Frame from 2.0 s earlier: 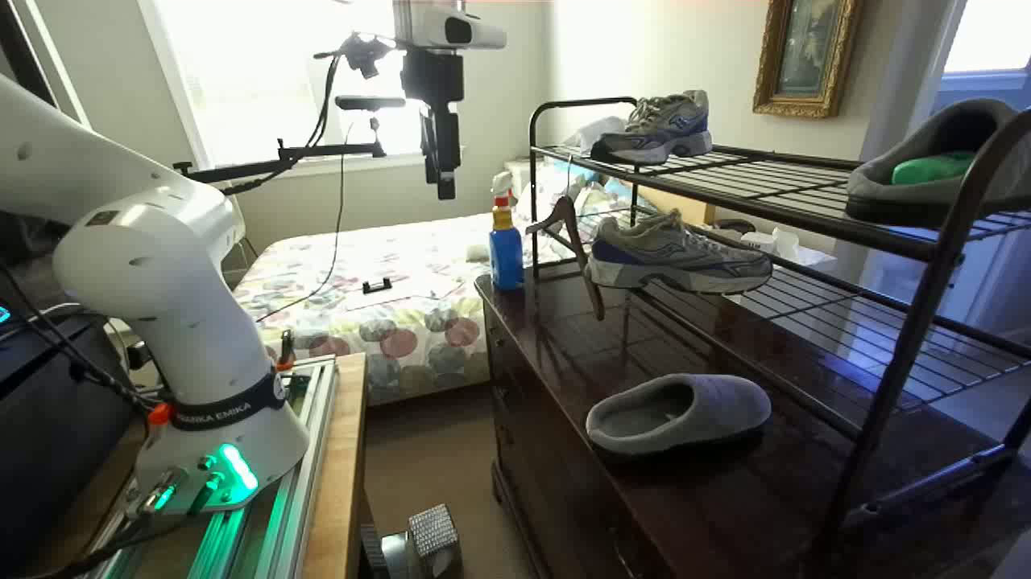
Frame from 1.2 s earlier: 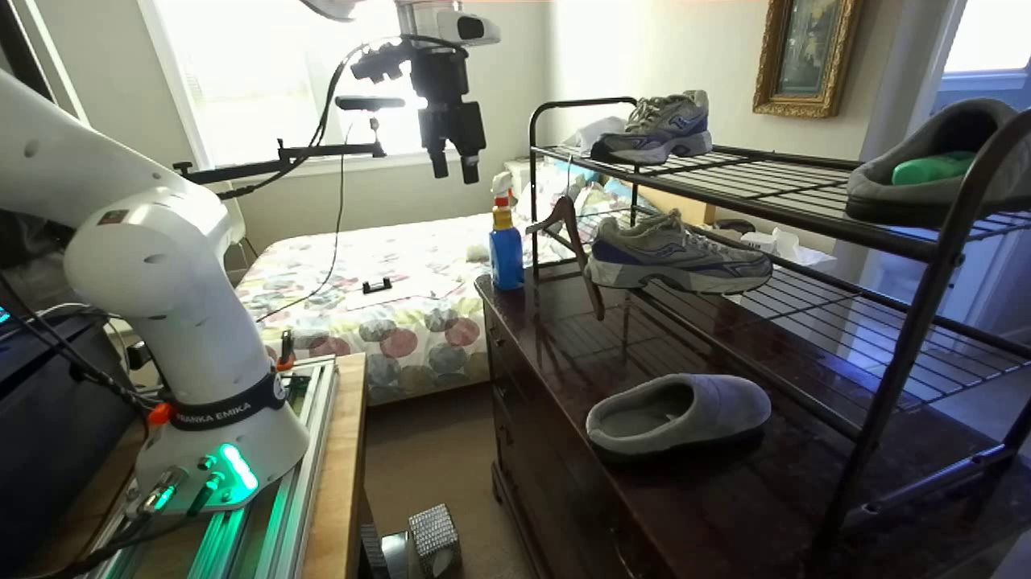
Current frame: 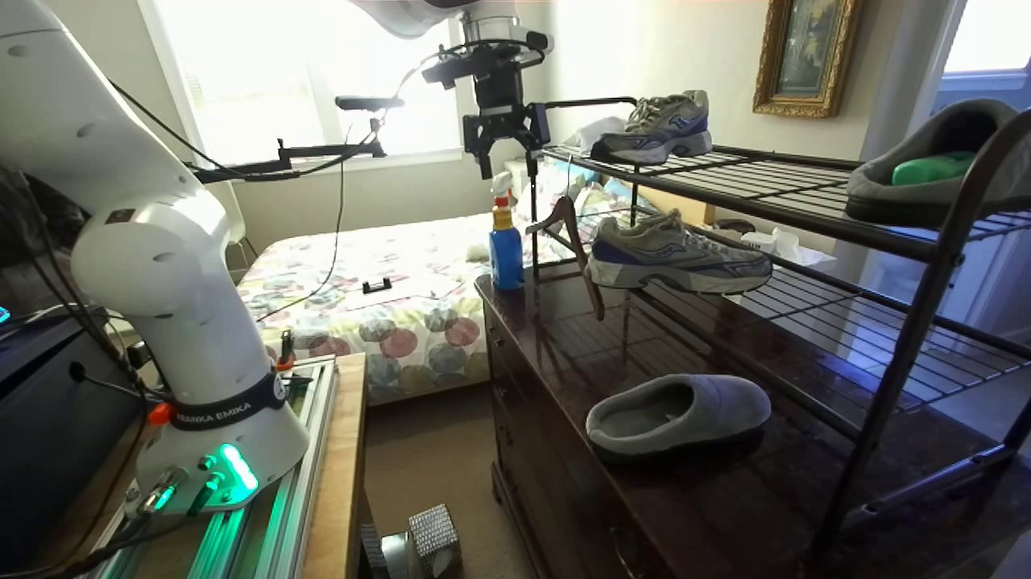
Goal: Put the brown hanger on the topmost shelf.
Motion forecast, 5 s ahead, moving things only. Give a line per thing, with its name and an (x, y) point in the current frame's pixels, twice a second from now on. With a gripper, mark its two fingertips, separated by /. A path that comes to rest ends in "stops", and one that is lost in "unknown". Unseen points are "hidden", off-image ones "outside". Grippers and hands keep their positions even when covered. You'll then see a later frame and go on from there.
gripper: (533, 176)/(491, 180) (548, 200)/(508, 201) (560, 215)/(520, 216) (551, 214)/(510, 215) (566, 220)/(525, 220) (570, 196)/(529, 201) (568, 185)/(529, 191) (574, 192)/(541, 197) (577, 192)/(555, 195) (575, 191)/(562, 193) (568, 190)/(566, 190)

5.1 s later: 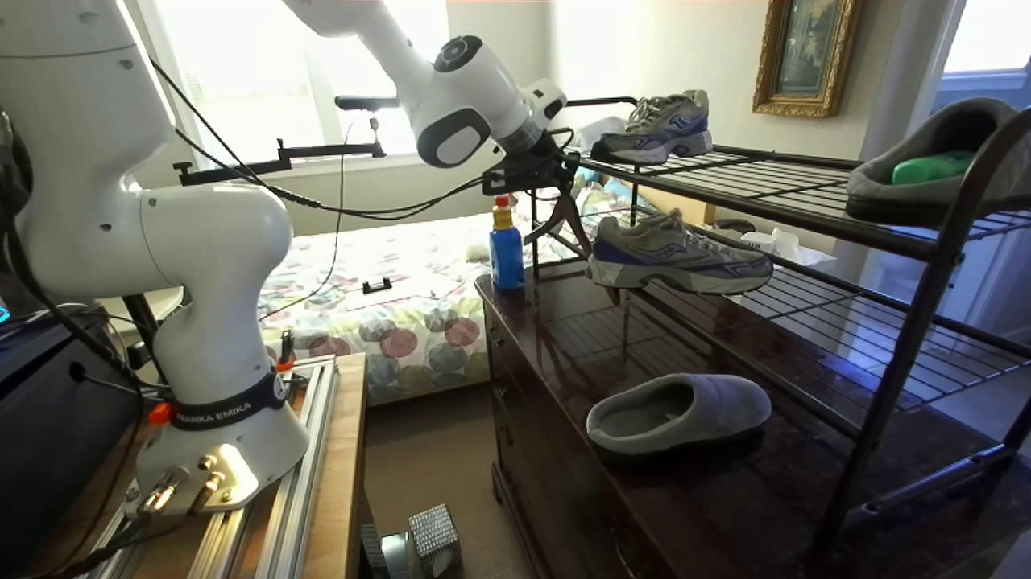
brown wooden hanger: (575, 236) (576, 239) (571, 238) (561, 258) (558, 270) (554, 265) (503, 241) (515, 220) (528, 200) (555, 155) (585, 114)
gripper: (568, 190)/(566, 190) (571, 192)/(568, 192) (564, 185)/(562, 185) (549, 207)/(547, 207) (551, 218)/(549, 218) (560, 205)/(558, 205) (478, 184)/(476, 184) (480, 189)/(477, 189) (512, 153)/(510, 154) (533, 101)/(530, 102) (564, 52)/(561, 53)

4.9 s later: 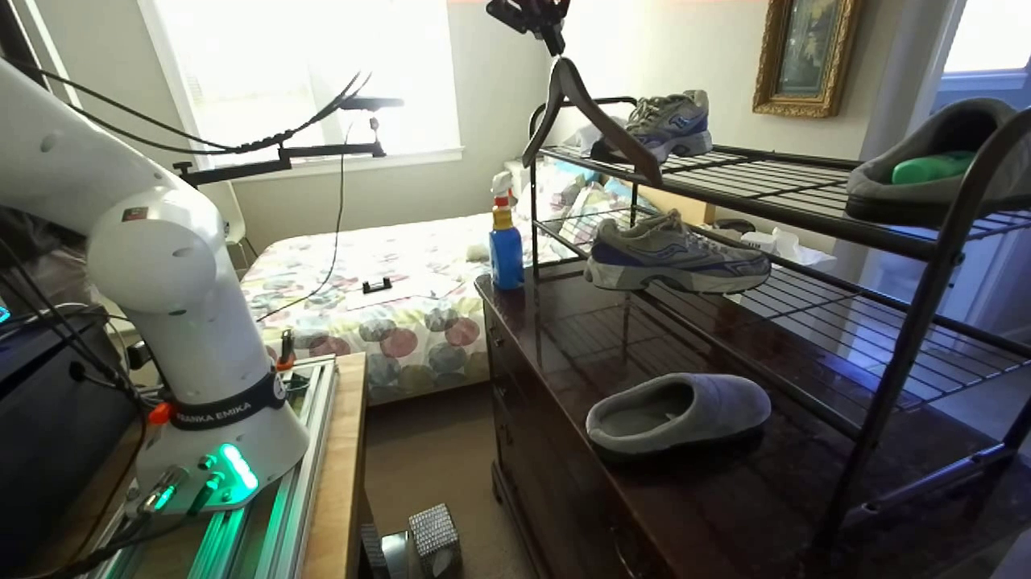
brown wooden hanger: (585, 114) (590, 113) (625, 71) (663, 59) (702, 48) (730, 54) (753, 72) (775, 90) (782, 113) (786, 138) (789, 162)
gripper: (563, 52)/(560, 53) (569, 55)/(566, 56) (592, 7)/(588, 8) outside outside outside (715, 11)/(710, 12) (740, 26)/(735, 27) (768, 39)/(764, 40) (805, 42)/(801, 43) (860, 23)/(823, 34)

